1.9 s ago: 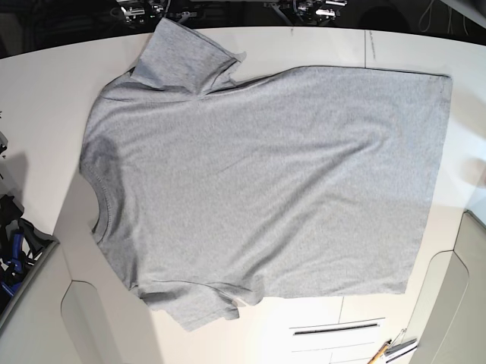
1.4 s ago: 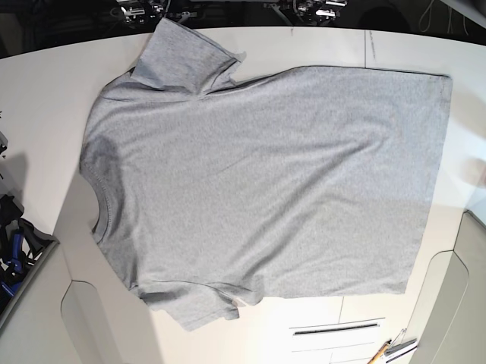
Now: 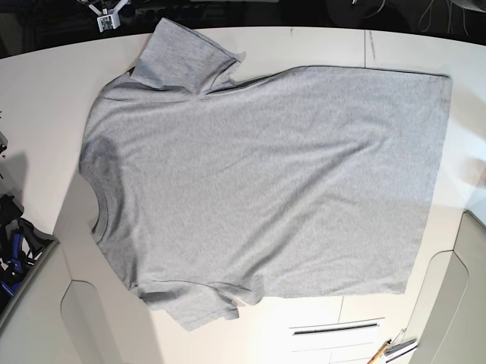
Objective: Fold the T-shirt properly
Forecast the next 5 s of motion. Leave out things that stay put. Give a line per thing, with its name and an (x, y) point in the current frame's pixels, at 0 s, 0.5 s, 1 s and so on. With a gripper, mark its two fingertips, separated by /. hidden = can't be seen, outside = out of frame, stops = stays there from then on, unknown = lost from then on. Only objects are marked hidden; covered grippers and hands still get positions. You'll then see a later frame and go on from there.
robot's left gripper: outside outside (368, 7)/(368, 7) (372, 24)/(361, 23) (370, 31)/(359, 30) (411, 45)/(395, 45) (423, 67)/(409, 73) (431, 64)/(418, 70) (442, 53)/(429, 54) (461, 91)/(447, 90) (450, 97)/(440, 102)
robot's right gripper: (129, 3)/(129, 3) (127, 5)/(127, 5) (64, 81)/(64, 81) (68, 97)/(54, 90) (110, 103)/(99, 97) (110, 96)/(109, 96) stops

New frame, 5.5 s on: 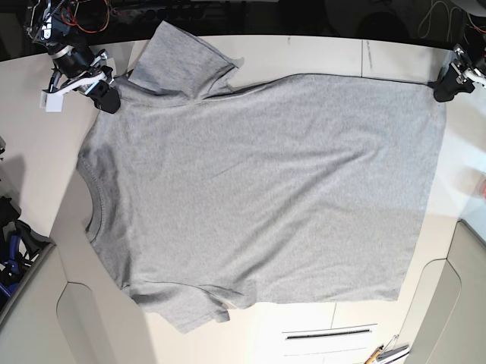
grey T-shirt: (251, 186) (245, 177) (242, 165) (240, 178) (238, 190) (238, 193) (238, 194) (238, 195) (238, 195) (238, 195) (241, 200)
robot's left gripper: (441, 93)/(435, 96) (434, 90)/(433, 90) (431, 63)/(430, 63) (445, 100)/(443, 100) (423, 144)/(421, 143) (429, 151)/(427, 151) (430, 154)/(428, 153) (455, 153)/(442, 153) (462, 145)/(451, 145) stops
robot's right gripper: (111, 96)/(109, 95) (91, 96)/(90, 95) (87, 84)/(85, 83) (67, 127)/(66, 127) (78, 148)/(76, 147) (97, 179)/(96, 179) (89, 177)/(87, 177) (75, 162)/(59, 159) (111, 82)/(97, 78) (147, 83)/(133, 81) (142, 133)/(142, 133)

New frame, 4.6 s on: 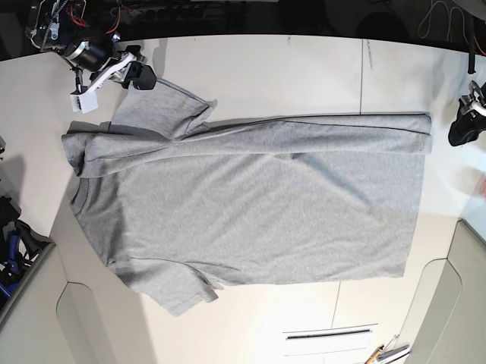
grey T-shirt: (238, 195) (241, 202) (243, 204) (244, 206) (244, 206) (243, 205) (243, 204) (243, 202) (245, 202) (239, 176) (234, 151)
robot's left gripper: (463, 145)/(451, 145) (463, 145)/(451, 145) (463, 145)/(451, 145) (446, 144)/(438, 144) (402, 144)/(401, 144) (395, 132)/(394, 132) (394, 125)/(393, 125) (390, 114)/(389, 114) (389, 108)/(388, 108) (400, 74)/(399, 74) (408, 54)/(407, 54)
robot's right gripper: (145, 85)/(134, 84) (146, 154)/(145, 154) (171, 218)/(167, 219) (134, 214)/(124, 215) (90, 166)/(90, 166) (67, 149)/(66, 149) (39, 152)/(38, 152) (49, 182)/(48, 182) (102, 156)/(102, 156) (94, 123)/(94, 123) (75, 86)/(75, 86)

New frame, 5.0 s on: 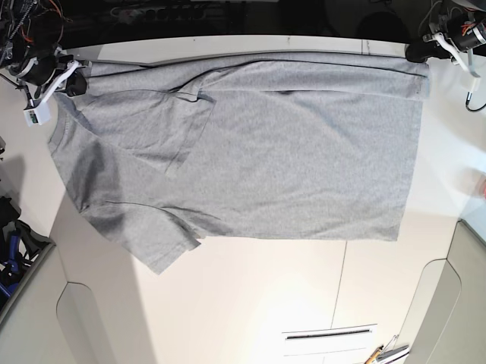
grey T-shirt: (234, 151) (233, 150) (232, 148) (234, 148) (234, 148) (234, 148) (234, 148) (236, 152) (237, 134) (237, 117) (238, 114)
robot's left gripper: (408, 54)/(407, 54) (398, 70)/(398, 70) (407, 108)/(397, 103) (408, 108)/(398, 103) (422, 172)/(411, 168) (408, 228)/(392, 228) (390, 232)/(374, 235) (395, 244)/(394, 244) (411, 205)/(410, 205) (416, 166)/(415, 166) (418, 166)/(407, 165)
robot's right gripper: (75, 86)/(75, 86) (62, 140)/(50, 142) (54, 211)/(37, 208) (96, 208)/(87, 208) (93, 208)/(92, 208) (96, 209)/(95, 209) (96, 209)/(95, 209) (97, 207)/(96, 207) (72, 192)/(71, 192) (72, 134)/(70, 134) (92, 135)/(77, 135)

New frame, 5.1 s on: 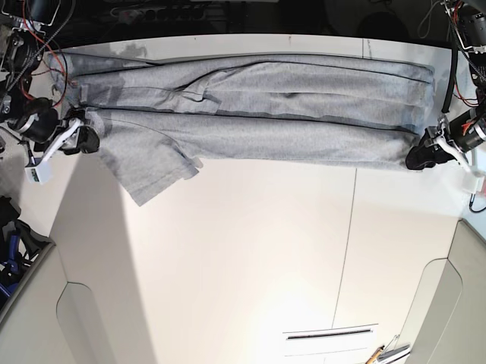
robot's left gripper: (418, 167)/(407, 166) (418, 168)/(407, 167) (418, 168)/(407, 167) (418, 168)/(407, 167) (418, 168)/(407, 167) (423, 169)/(413, 169) (440, 141)/(431, 143) (428, 123)/(417, 126) (420, 126)/(410, 129) (421, 138)/(418, 139) (417, 151)/(417, 151)
robot's right gripper: (90, 148)/(74, 148) (93, 214)/(76, 215) (140, 191)/(137, 192) (146, 188)/(146, 188) (187, 104)/(187, 104) (199, 109)/(176, 122) (155, 125)/(129, 135) (115, 116)/(91, 118) (119, 116)/(97, 118) stops

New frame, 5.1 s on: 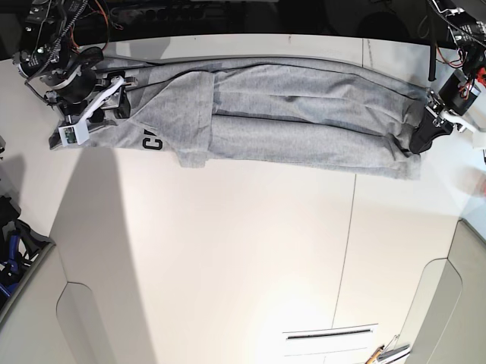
grey T-shirt: (240, 113) (223, 111) (199, 108) (194, 108) (193, 108) (192, 108) (192, 108) (192, 108) (194, 107) stops
robot's left gripper: (414, 151)/(414, 152) (364, 137)/(363, 137) (254, 121)/(254, 121) (231, 118)/(230, 118) (230, 130)/(219, 111) (276, 141)/(262, 125) (280, 145)/(262, 127) (269, 134)/(252, 116) (230, 100)/(229, 98) (223, 90)/(213, 73) (223, 100)/(213, 80)
robot's right gripper: (120, 116)/(97, 118) (105, 130)/(82, 133) (79, 129)/(55, 129) (81, 131)/(58, 131) (81, 131)/(58, 131) (82, 132)/(58, 132) (83, 133)/(60, 132) (83, 133)/(60, 132) (83, 132)/(60, 132) (83, 133)/(60, 132) (50, 122)/(25, 121)

